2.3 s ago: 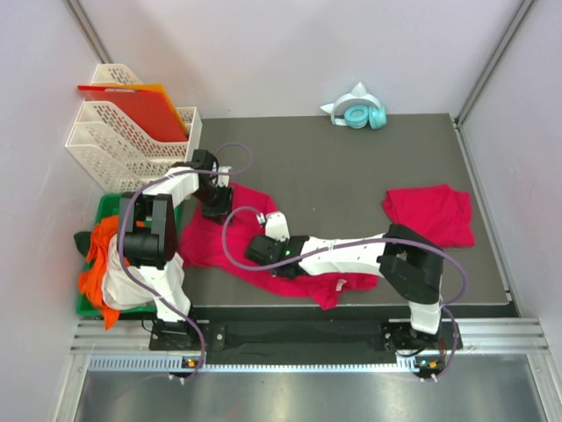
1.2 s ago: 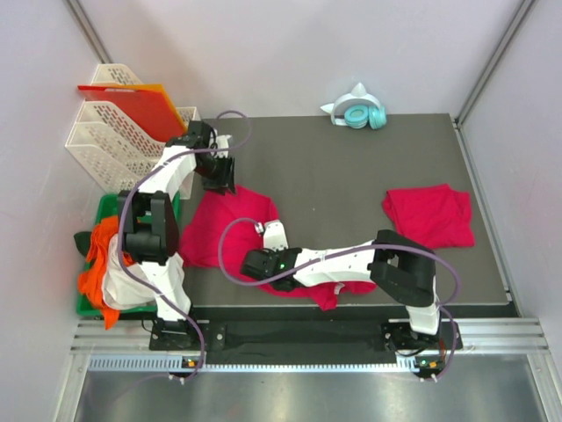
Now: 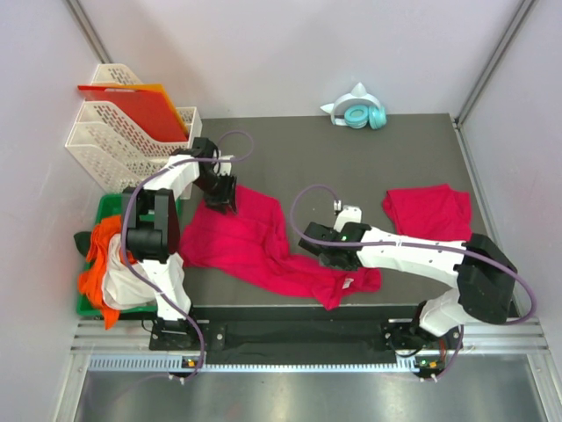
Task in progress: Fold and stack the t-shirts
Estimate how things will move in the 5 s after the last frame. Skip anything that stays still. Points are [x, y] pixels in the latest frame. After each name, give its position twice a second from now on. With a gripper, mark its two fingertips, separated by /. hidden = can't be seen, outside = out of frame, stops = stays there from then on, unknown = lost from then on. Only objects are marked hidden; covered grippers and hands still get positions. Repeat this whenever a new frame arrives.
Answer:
robot's right gripper: [332, 258]/[346, 261] [322, 274]/[336, 275] [311, 282]/[323, 282] [311, 270]/[324, 271] [315, 274]/[319, 274] [310, 265]/[310, 265] [331, 237]/[331, 237] [324, 234]/[337, 236] [340, 234]/[349, 237] [334, 242]/[334, 242] [322, 252]/[322, 252]

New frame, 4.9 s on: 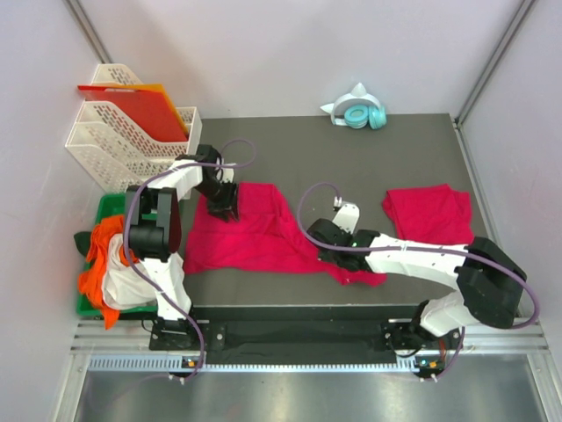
large red t-shirt with white tag: [265, 240] [264, 241] [266, 240] [266, 240] [266, 240] [266, 240] [268, 239] [269, 239] [272, 238] [277, 235] [284, 232]
robot's right gripper: [324, 249]/[324, 249] [318, 251]/[329, 252] [327, 233]/[337, 236] [329, 245]/[338, 249] [319, 244]/[327, 248] [328, 249]/[336, 253] [323, 250]/[330, 254] [326, 250]/[326, 250] [330, 221]/[330, 221] [340, 205]/[340, 205] [347, 180]/[347, 180]

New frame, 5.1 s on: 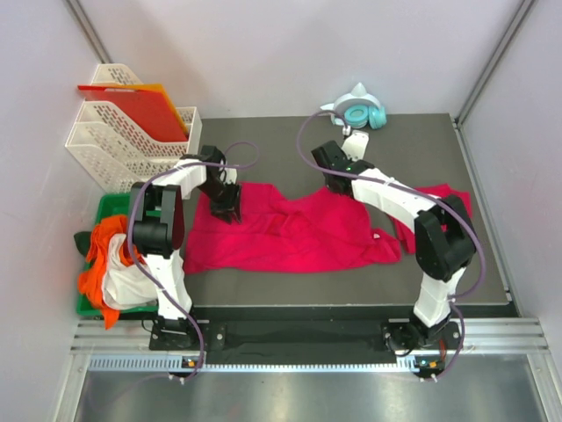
robot's left gripper: [232, 222]/[241, 222] [232, 223]/[241, 222] [232, 222]/[241, 222] [232, 223]/[241, 222] [232, 223]/[241, 222] [232, 223]/[241, 222] [232, 223]/[241, 222] [232, 223]/[241, 222] [232, 223]/[241, 222] [232, 223]/[241, 222] [234, 210]/[242, 210]
robot's right gripper: [347, 177]/[347, 177] [351, 199]/[351, 199] [329, 232]/[329, 232] [324, 258]/[325, 258] [314, 205]/[327, 208] [339, 210]/[350, 213] [344, 230]/[355, 235] [339, 242]/[349, 246] [343, 244]/[343, 244] [343, 196]/[343, 196] [361, 168]/[361, 168]

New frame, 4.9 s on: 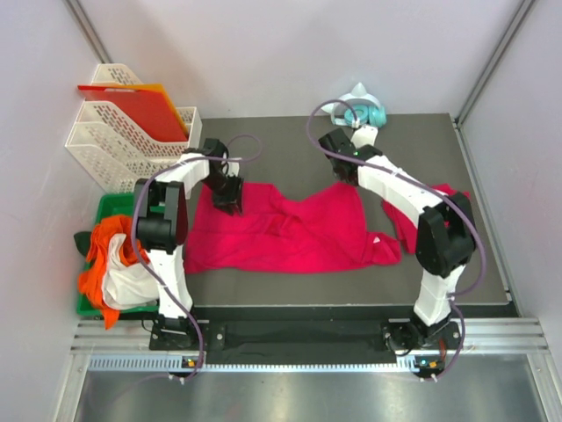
large red t-shirt with white tag: [285, 231] [293, 224] [294, 223] [293, 224] [295, 220] [300, 208] stops
robot's left gripper: [233, 214]/[242, 214] [232, 200]/[241, 199] [209, 185]/[219, 183] [200, 181]/[211, 179] [207, 180]/[207, 180] [205, 168]/[205, 168] [206, 164]/[206, 164] [205, 159]/[205, 159] [205, 162]/[205, 162] [201, 163]/[210, 162] [190, 154]/[211, 151]
robot's right gripper: [356, 177]/[356, 177] [365, 155]/[365, 155] [365, 150]/[365, 150] [364, 154]/[364, 154] [365, 155]/[365, 155] [377, 133]/[377, 133] [372, 126]/[372, 126] [369, 126]/[369, 126] [374, 132]/[374, 132] [366, 129]/[376, 131] [370, 120]/[388, 125]

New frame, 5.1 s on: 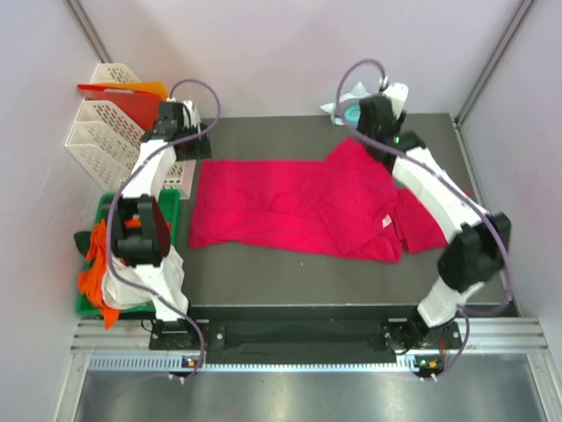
robot's left gripper: [190, 159]/[211, 156] [202, 207]/[223, 206] [204, 211]/[224, 211] [205, 211]/[224, 211] [205, 212]/[224, 210] [206, 212]/[225, 211] [206, 213]/[225, 212] [207, 216]/[225, 214] [207, 216]/[225, 215] [207, 217]/[226, 216] [207, 199]/[227, 197]
robot's right gripper: [365, 132]/[382, 136] [336, 238]/[350, 239] [335, 249]/[347, 252] [340, 249]/[351, 251] [349, 250]/[349, 250] [344, 230]/[344, 230] [362, 210]/[362, 210] [368, 195]/[368, 195] [374, 192]/[374, 192] [373, 191]/[379, 193] [365, 144]/[382, 152]

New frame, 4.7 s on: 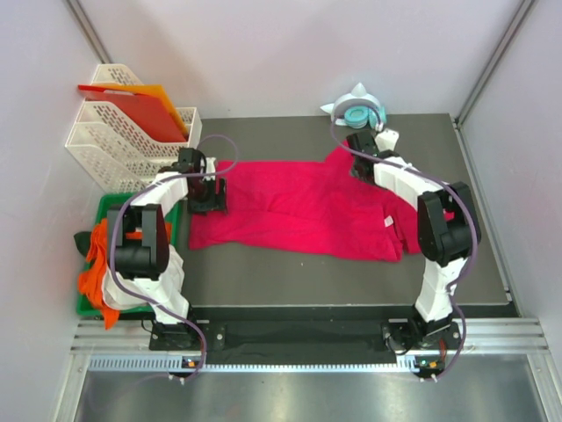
robot's left gripper: [207, 214]/[227, 213] [208, 183]/[227, 180] [209, 187]/[227, 184] [213, 193]/[229, 191] [218, 202]/[233, 202] [217, 226]/[230, 226] [211, 232]/[224, 233] [216, 217]/[231, 217] [215, 188]/[230, 188] stops
robot's right gripper: [364, 174]/[383, 181] [374, 128]/[389, 137] [366, 134]/[379, 141] [363, 169]/[363, 169] [342, 205]/[342, 205] [346, 217]/[346, 217] [348, 213]/[348, 213] [344, 196]/[353, 199] [373, 133]/[383, 137] [374, 135]/[385, 140] [367, 145]/[379, 150]

